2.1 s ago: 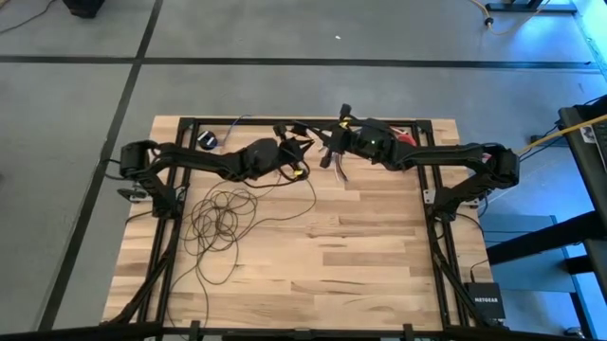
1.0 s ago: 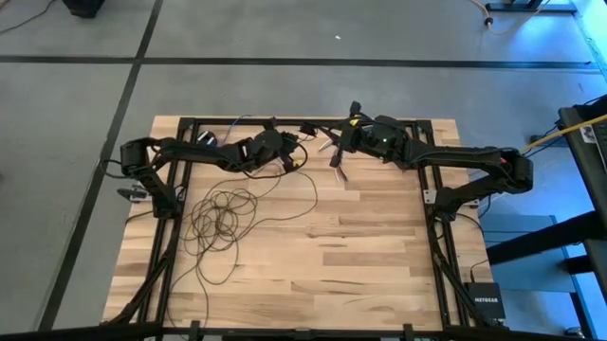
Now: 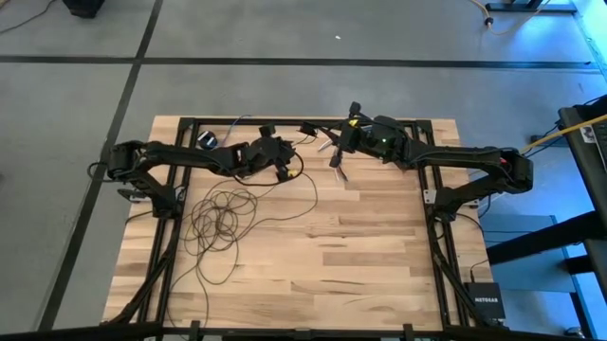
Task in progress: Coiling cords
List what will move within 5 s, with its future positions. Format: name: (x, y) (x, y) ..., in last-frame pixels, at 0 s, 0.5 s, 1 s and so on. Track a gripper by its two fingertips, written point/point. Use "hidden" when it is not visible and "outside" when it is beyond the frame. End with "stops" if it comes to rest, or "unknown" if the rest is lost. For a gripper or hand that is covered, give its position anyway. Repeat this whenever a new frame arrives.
robot's left gripper: (292, 142)/(294, 148) (293, 145)/(293, 146) (282, 131)/(282, 131) (271, 117)/(271, 117) (283, 125)/(283, 126) (307, 136)/(307, 137) (316, 142)/(317, 142) (312, 138)/(312, 139) (309, 140)/(310, 142) (301, 144)/(305, 154) (300, 143)/(303, 154)

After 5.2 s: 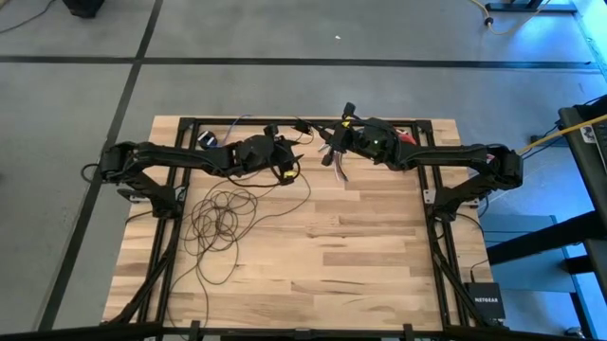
robot's left gripper: (299, 144)/(302, 154) (307, 147)/(309, 157) (299, 146)/(301, 156) (289, 148)/(292, 158) (282, 147)/(286, 157) (258, 121)/(266, 128) (287, 135)/(291, 145) (296, 128)/(301, 137) (294, 126)/(298, 133) (296, 130)/(296, 131) (279, 119)/(280, 120)

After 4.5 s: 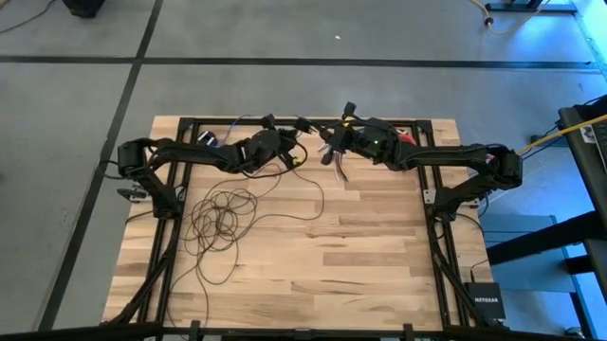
robot's left gripper: (296, 130)/(296, 131) (279, 119)/(280, 120) (263, 112)/(264, 112) (276, 125)/(276, 125) (307, 143)/(307, 143) (319, 141)/(319, 141) (308, 130)/(308, 130) (296, 128)/(296, 129) (295, 137)/(297, 142) (300, 138)/(303, 146) (302, 138)/(302, 140)

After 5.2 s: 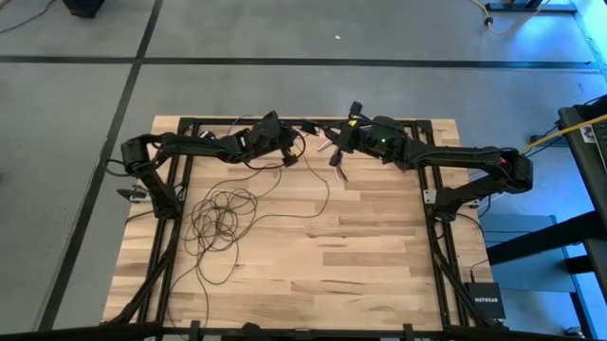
robot's left gripper: (298, 133)/(299, 134) (280, 114)/(280, 114) (282, 119)/(282, 120) (310, 138)/(310, 139) (320, 140)/(320, 141) (313, 132)/(313, 133) (309, 135)/(310, 136) (310, 135)/(310, 135) (297, 126)/(297, 127) (283, 113)/(283, 113) (278, 107)/(278, 107)

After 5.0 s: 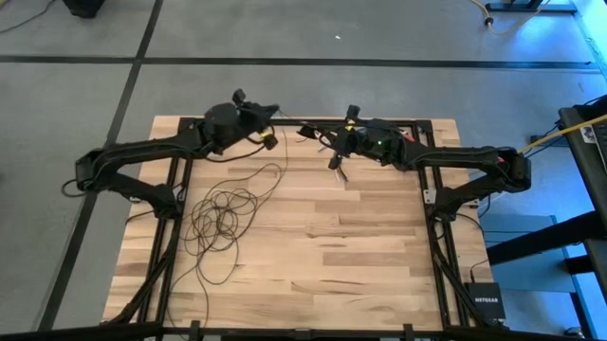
black power adapter: (307, 132) (305, 127) (307, 127) (304, 124) (306, 123) (307, 123) (309, 124) (310, 128) (310, 138) (309, 152) (308, 157)
robot's left gripper: (278, 107)/(278, 107) (297, 132)/(297, 132) (318, 138)/(318, 138) (324, 143)/(324, 143) (316, 135)/(316, 135) (312, 136)/(312, 136) (306, 138)/(308, 143) (293, 139)/(296, 148) (294, 137)/(295, 146) (301, 147)/(302, 157) (302, 146)/(302, 153)
robot's right gripper: (316, 128)/(316, 127) (315, 122)/(315, 122) (315, 122)/(315, 122) (315, 121)/(315, 120) (314, 123)/(315, 122) (316, 121)/(317, 121) (318, 120)/(318, 120) (320, 121)/(320, 121) (315, 143)/(315, 143) (315, 151)/(315, 151) (314, 153)/(314, 152)

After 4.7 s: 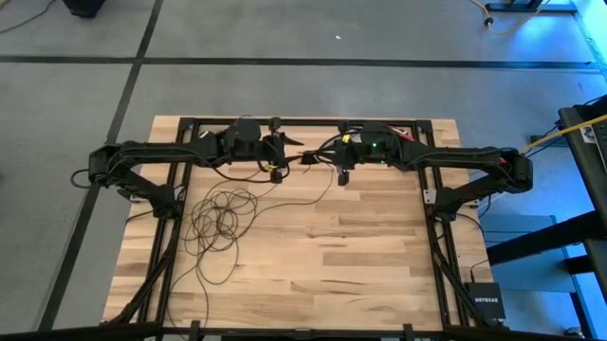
black power adapter: (308, 157) (308, 157) (308, 157) (308, 146) (309, 143) (310, 141) (311, 139) (313, 139) (315, 139) (315, 141) (314, 146)
robot's left gripper: (303, 145)/(303, 154) (302, 149)/(303, 151) (302, 150)/(302, 151) (301, 144)/(301, 144) (304, 136)/(304, 136) (303, 135)/(303, 135) (303, 135)/(303, 135) (308, 135)/(308, 136) (309, 132)/(309, 132) (309, 136)/(309, 137) (309, 137)/(309, 137)
robot's right gripper: (314, 153)/(314, 152) (314, 153)/(314, 152) (314, 153)/(314, 153) (334, 141)/(336, 130) (344, 155)/(348, 146) (334, 158)/(339, 150) (333, 156)/(333, 155) (330, 150)/(330, 150) (316, 146)/(316, 146) (313, 154)/(315, 149) (328, 168)/(332, 158)

